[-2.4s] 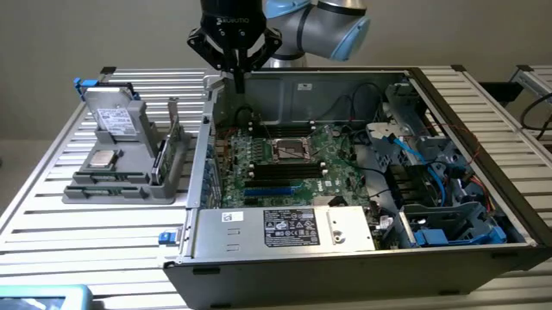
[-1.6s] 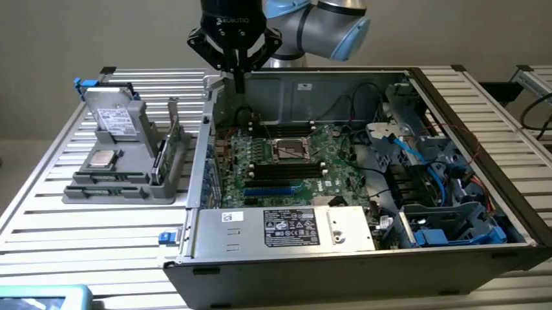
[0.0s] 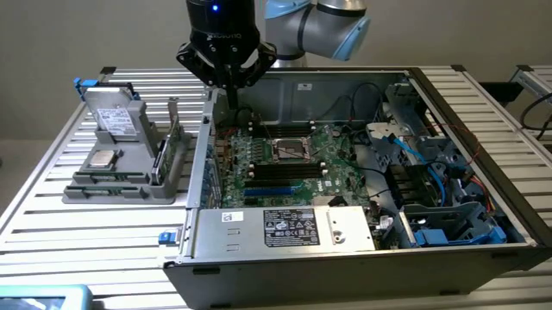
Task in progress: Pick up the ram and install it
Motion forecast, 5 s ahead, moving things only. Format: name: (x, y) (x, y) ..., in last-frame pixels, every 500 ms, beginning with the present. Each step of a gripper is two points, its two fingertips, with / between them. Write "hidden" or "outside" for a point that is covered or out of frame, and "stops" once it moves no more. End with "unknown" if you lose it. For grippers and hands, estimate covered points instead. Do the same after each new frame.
gripper: (235, 106)/(235, 106) (224, 109)/(223, 109) (209, 111)/(209, 111) (192, 115)/(191, 115) (179, 119)/(178, 119) (169, 124)/(169, 124) (157, 129)/(157, 129) (143, 134)/(143, 134) (130, 138)/(130, 138) (116, 142)/(116, 142) (102, 145)/(102, 145)

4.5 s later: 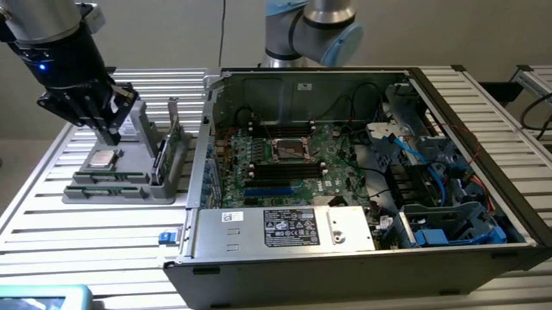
gripper: (116, 142)/(116, 142) (102, 145)/(102, 145) (96, 147)/(95, 147) (98, 149)/(98, 149) (98, 149)/(98, 149) (98, 146)/(98, 146) stops

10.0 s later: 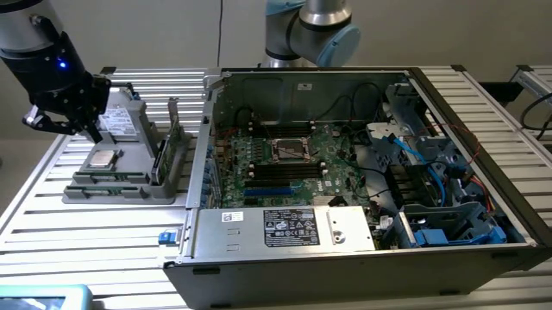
gripper: (95, 140)/(95, 140) (95, 140)/(94, 140) (94, 140)/(94, 141) (94, 141)/(93, 141) (94, 141)/(93, 141) (93, 142)/(93, 142) (93, 142)/(93, 143) (93, 142)/(93, 143) (93, 142)/(93, 143) (95, 138)/(91, 147) (95, 140)/(89, 152)

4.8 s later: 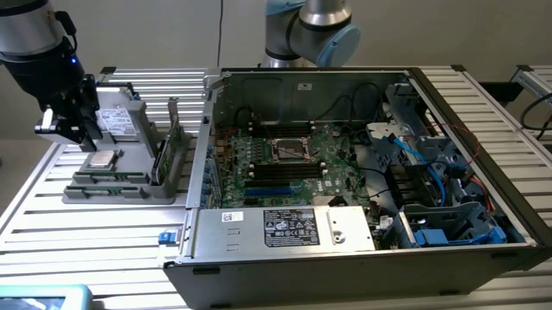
gripper: (96, 139)/(90, 150) (95, 142)/(89, 154) (97, 145)/(91, 157) (99, 150)/(93, 162) (100, 157)/(93, 169) (101, 161)/(96, 173) (104, 164)/(98, 176) (105, 167)/(99, 179) (107, 171)/(101, 183) (108, 174)/(103, 186) (110, 177)/(105, 189)

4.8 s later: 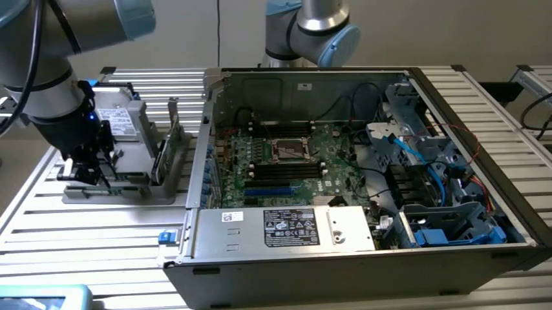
green RAM stick: (104, 191) (104, 191) (104, 191) (104, 191) (104, 191) (104, 191) (103, 189) (98, 182) (91, 173) (85, 163) (86, 154)
gripper: (109, 176)/(104, 188) (111, 178)/(106, 190) (112, 180)/(107, 192) (113, 182)/(108, 194) (114, 183)/(109, 195) (114, 185)/(110, 196) (110, 186)/(109, 187) (105, 179)/(104, 180) (100, 171)/(99, 172) (95, 161)/(94, 162) (96, 152)/(96, 153)

